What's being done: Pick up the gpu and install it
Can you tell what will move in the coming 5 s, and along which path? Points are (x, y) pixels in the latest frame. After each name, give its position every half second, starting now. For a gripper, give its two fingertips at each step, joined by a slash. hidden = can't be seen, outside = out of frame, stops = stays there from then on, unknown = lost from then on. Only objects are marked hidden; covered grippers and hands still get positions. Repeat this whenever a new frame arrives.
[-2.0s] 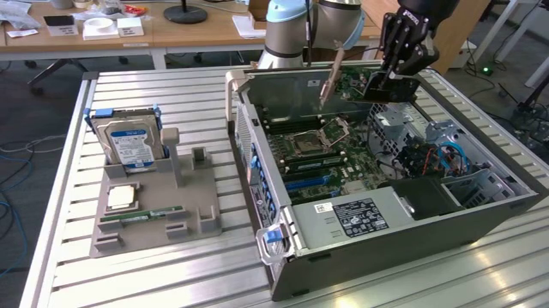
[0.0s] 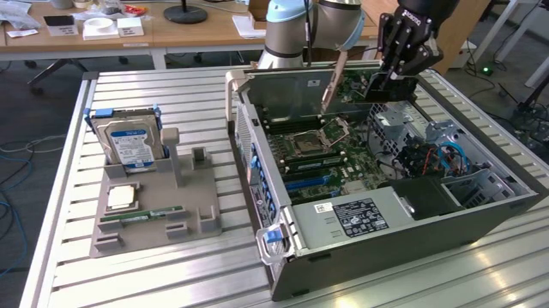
green graphics card with black fan: (372, 86) (372, 87) (372, 88) (372, 89) (370, 91) (368, 93) (366, 95) (365, 97) stops
gripper: (380, 82)/(385, 88) (380, 82)/(385, 88) (381, 84)/(386, 89) (380, 86)/(385, 92) (379, 87)/(384, 93) (379, 88)/(383, 94) (375, 93)/(380, 99) (373, 96)/(377, 102) stops

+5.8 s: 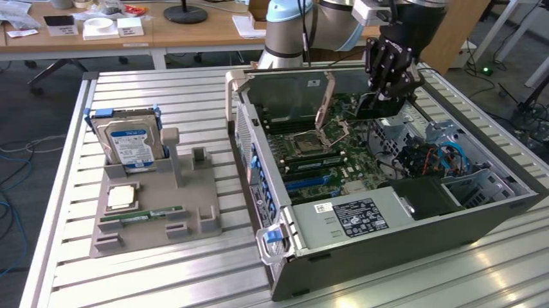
green graphics card with black fan: (362, 102) (362, 102) (361, 102) (360, 103) (358, 104) (356, 105) (355, 106) stops
gripper: (370, 101)/(374, 107) (370, 101)/(374, 107) (370, 101)/(374, 107) (369, 101)/(374, 107) (366, 102)/(370, 108) (363, 104)/(367, 110) stops

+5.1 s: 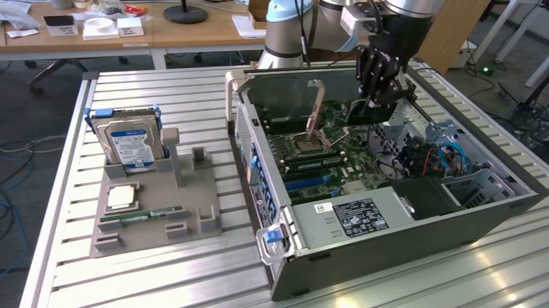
green graphics card with black fan: (353, 110) (352, 110) (351, 111) (350, 113) (349, 114) (348, 115) (348, 116) stops
gripper: (361, 108)/(365, 114) (360, 108)/(364, 114) (359, 109)/(363, 115) (358, 111)/(362, 117) (357, 112)/(361, 119) (356, 114)/(360, 120) stops

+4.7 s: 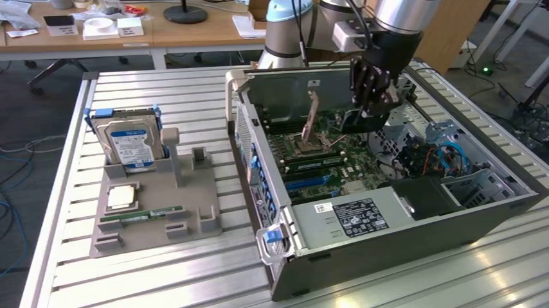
green graphics card with black fan: (347, 119) (346, 120) (345, 120) (345, 121) (344, 122) (343, 123) (342, 124) (341, 126) stops
gripper: (355, 117)/(359, 123) (354, 118)/(358, 124) (354, 118)/(358, 124) (354, 118)/(357, 124) (353, 118)/(357, 124) (352, 119)/(356, 125) (351, 122)/(354, 128) (350, 123)/(354, 129) stops

